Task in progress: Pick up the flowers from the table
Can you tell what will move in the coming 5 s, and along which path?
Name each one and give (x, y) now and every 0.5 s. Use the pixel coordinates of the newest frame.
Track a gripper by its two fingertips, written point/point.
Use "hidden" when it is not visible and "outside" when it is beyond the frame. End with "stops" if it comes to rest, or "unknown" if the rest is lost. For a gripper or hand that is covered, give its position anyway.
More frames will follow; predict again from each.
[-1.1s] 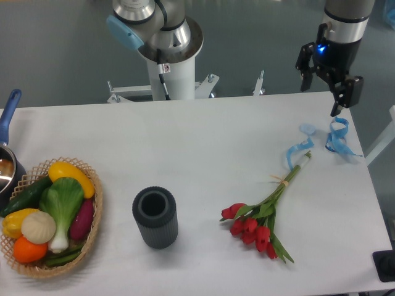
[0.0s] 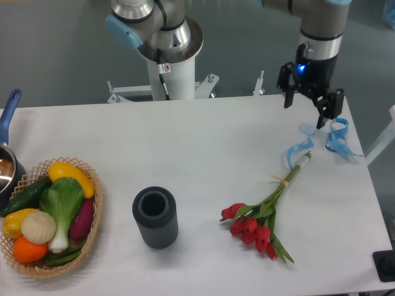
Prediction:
bouquet of red tulips: (266, 214) (266, 214) (266, 214) (266, 214) (266, 214) (266, 214) (268, 215) (273, 217) (281, 213) (282, 196) (275, 178)
gripper: (319, 125)/(289, 107) (303, 158)/(270, 141) (293, 184)/(262, 165) (295, 197)/(266, 178) (290, 206)/(263, 186) (288, 214)/(260, 195) (281, 212)/(264, 200) (278, 208)/(271, 204) (290, 202)/(284, 198) (289, 190)/(281, 187) (270, 176)/(260, 172)

